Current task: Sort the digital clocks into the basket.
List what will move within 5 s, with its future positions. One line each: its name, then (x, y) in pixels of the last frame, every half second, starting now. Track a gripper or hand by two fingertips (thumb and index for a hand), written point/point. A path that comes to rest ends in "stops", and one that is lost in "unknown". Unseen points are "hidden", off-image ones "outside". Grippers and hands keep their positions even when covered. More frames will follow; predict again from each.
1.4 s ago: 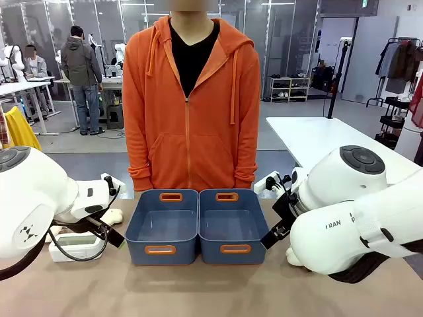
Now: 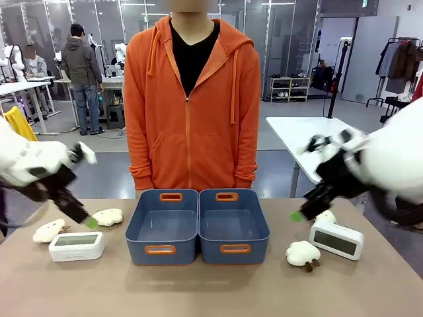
white plush sheep: (107, 217) (107, 217) (107, 217) (107, 217) (117, 212) (134, 195) (163, 159) (233, 209) (230, 230) stops
hand on the left: (148, 207)/(144, 217) (142, 198)/(141, 208) (136, 188)/(139, 199) (130, 178)/(136, 190) (133, 194)/(127, 207) (145, 190)/(135, 204) (171, 153)/(165, 172) (241, 200)/(239, 220) (237, 210)/(237, 225) (220, 164)/(222, 173) (208, 181)/(208, 191)
hand on the right: (234, 204)/(237, 215) (234, 203)/(237, 214) (233, 202)/(236, 213) (233, 201)/(236, 212) (233, 200)/(237, 210) (238, 200)/(242, 211) (249, 204)/(252, 214) (261, 195)/(264, 202) (257, 190)/(258, 196) (251, 184)/(252, 191) (252, 186)/(255, 193)
robot's left gripper: (92, 224)/(80, 208) (17, 201)/(12, 186) (5, 191)/outside stops
robot's right gripper: (311, 198)/(298, 217) (389, 176)/(378, 192) (399, 176)/(387, 189) (399, 176)/(386, 188) (400, 175)/(386, 188) (400, 175)/(386, 188) (400, 175)/(386, 188) (399, 176)/(386, 191) (395, 175)/(398, 200) (359, 200)/(355, 219) (353, 211)/(348, 229)

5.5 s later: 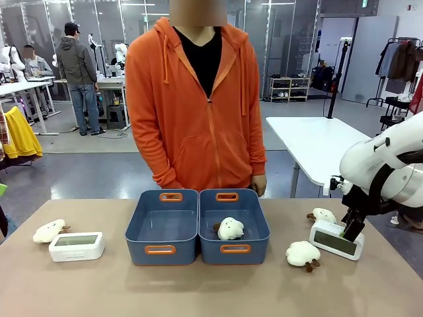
white digital clock: (336, 240) (336, 240) (336, 240) (342, 233) (358, 196) (309, 157) (217, 163) (165, 194) (157, 213) (164, 226) (169, 230)
white plush sheep: (323, 218) (323, 218) (323, 218) (323, 218) (323, 218) (323, 218) (323, 218) (316, 217) (282, 212) (242, 210) (226, 211)
hand on the left: (183, 199)/(181, 210) (178, 199)/(173, 209) (184, 195)/(179, 206) (178, 195)/(173, 206) (163, 195)/(159, 206) (158, 197)/(153, 208) (158, 197)/(153, 208) (160, 195)/(157, 206) (167, 193)/(163, 204) (178, 188)/(174, 199) (180, 188)/(176, 199)
hand on the right: (254, 189)/(258, 197) (257, 194)/(261, 200) (261, 196)/(265, 203) (257, 197)/(261, 206) (245, 199)/(248, 208) (251, 194)/(256, 202) (287, 195)/(299, 196) (301, 211)/(322, 214) (275, 205)/(287, 214) (239, 207)/(250, 215) (226, 205)/(238, 213)
robot's right gripper: (348, 222)/(343, 240) (346, 231)/(341, 248) (346, 235)/(341, 247) (346, 237)/(343, 245) (373, 194)/(374, 203) (317, 152)/(320, 162) (222, 157)/(220, 169) (171, 193)/(166, 206) (165, 208)/(161, 220) (169, 208)/(163, 224) (171, 200)/(163, 221)

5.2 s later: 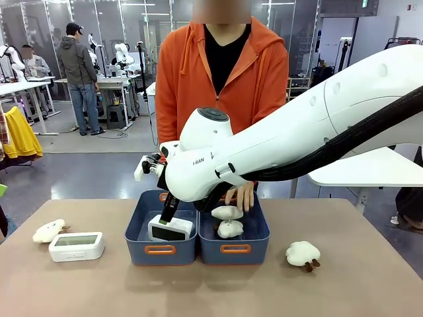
white plush sheep: (50, 231) (50, 231) (50, 231) (50, 231) (50, 231) (50, 231) (50, 231) (50, 231) (57, 227) (74, 216) (147, 188)
hand on the left: (178, 189)/(174, 200) (169, 195)/(165, 206) (160, 203)/(157, 214) (157, 205)/(154, 215) (159, 201)/(156, 212) (163, 196)/(159, 207) (134, 198)/(120, 208) (83, 205)/(54, 212) (78, 222)/(47, 234) (85, 213)/(69, 232) (157, 179)/(154, 195)
hand on the right: (227, 203)/(240, 211) (233, 190)/(237, 200) (232, 182)/(235, 192) (240, 175)/(242, 183) (249, 179)/(251, 187) (255, 191)/(258, 199) (253, 198)/(256, 207) (244, 201)/(247, 211) (235, 195)/(238, 204) (235, 192)/(237, 201) (247, 191)/(249, 198)
robot's left gripper: (5, 193)/outside (5, 193)/outside (5, 193)/outside (5, 193)/outside (5, 193)/outside (5, 193)/outside (5, 193)/outside (19, 204)/(17, 189) outside outside outside
robot's right gripper: (172, 200)/(164, 220) (171, 202)/(163, 222) (171, 201)/(163, 221) (193, 184)/(183, 201) (261, 163)/(247, 175) (330, 166)/(315, 177) (354, 177)/(346, 196) (352, 176)/(344, 194) stops

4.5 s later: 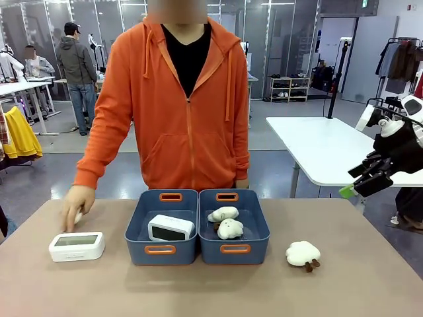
white digital clock: (77, 246) (77, 246) (77, 246) (77, 246) (77, 246) (77, 246) (77, 246) (77, 239) (77, 219) (77, 199) (146, 207)
white plush sheep: (74, 216) (147, 188) (198, 181) (217, 207) (227, 219) (226, 215) stops
hand on the left: (85, 213)/(69, 232) (157, 179)/(154, 195) (207, 169)/(213, 184) (227, 196)/(235, 212) (229, 194)/(236, 208) (187, 181)/(187, 190) (149, 203)/(145, 213) (161, 205)/(158, 215) (169, 199)/(165, 210) (177, 194)/(173, 205) (180, 186)/(175, 197)
hand on the right: (235, 192)/(237, 201) (247, 191)/(249, 198) (256, 189)/(257, 195) (259, 187)/(259, 193) (258, 186)/(258, 192) (251, 185)/(253, 191) (246, 183)/(250, 188) (255, 186)/(260, 191) (276, 193)/(283, 197) (296, 199)/(305, 203) (282, 238)/(293, 250)
robot's left gripper: outside outside (15, 234)/(27, 204) (57, 249)/(67, 222) (68, 251)/(78, 228) (71, 254)/(79, 232) (72, 260)/(80, 239) (73, 261)/(80, 244) (71, 251)/(77, 236) (80, 212)/(84, 199) (143, 216)/(144, 201)

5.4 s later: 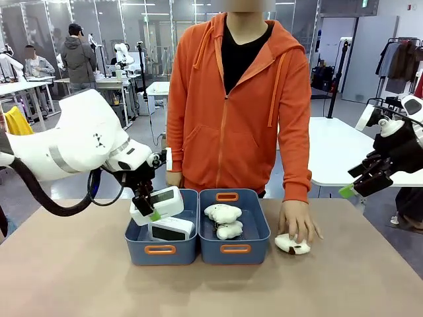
white digital clock: (157, 205) (157, 217) (155, 218) (159, 234) (162, 236) stops
white plush sheep: (292, 244) (281, 221) (251, 185) (223, 216) (218, 216) (209, 222) (209, 225) stops
hand on the left: (182, 186)/(176, 197) (180, 186)/(176, 198) (179, 189)/(174, 200) (177, 190)/(173, 201) (173, 194)/(169, 205) (167, 203)/(164, 213) (162, 207)/(160, 217) (172, 206)/(169, 217) (188, 201)/(183, 212) (187, 193)/(182, 205) (176, 196)/(171, 207)
hand on the right: (281, 234)/(292, 239) (272, 209)/(278, 225) (248, 184)/(254, 191) (207, 210)/(208, 220) (218, 198)/(216, 207) (241, 178)/(243, 183) (234, 190)/(236, 197) (248, 194)/(250, 201) (268, 194)/(270, 201) (263, 202)/(266, 211) (256, 205)/(260, 214)
robot's left gripper: (157, 217)/(157, 201) (157, 223)/(158, 204) (157, 220)/(157, 201) (156, 219)/(156, 200) (156, 219)/(156, 200) (156, 218)/(156, 199) (122, 160)/(122, 152) (32, 153)/(33, 149) (16, 172)/(16, 165) stops

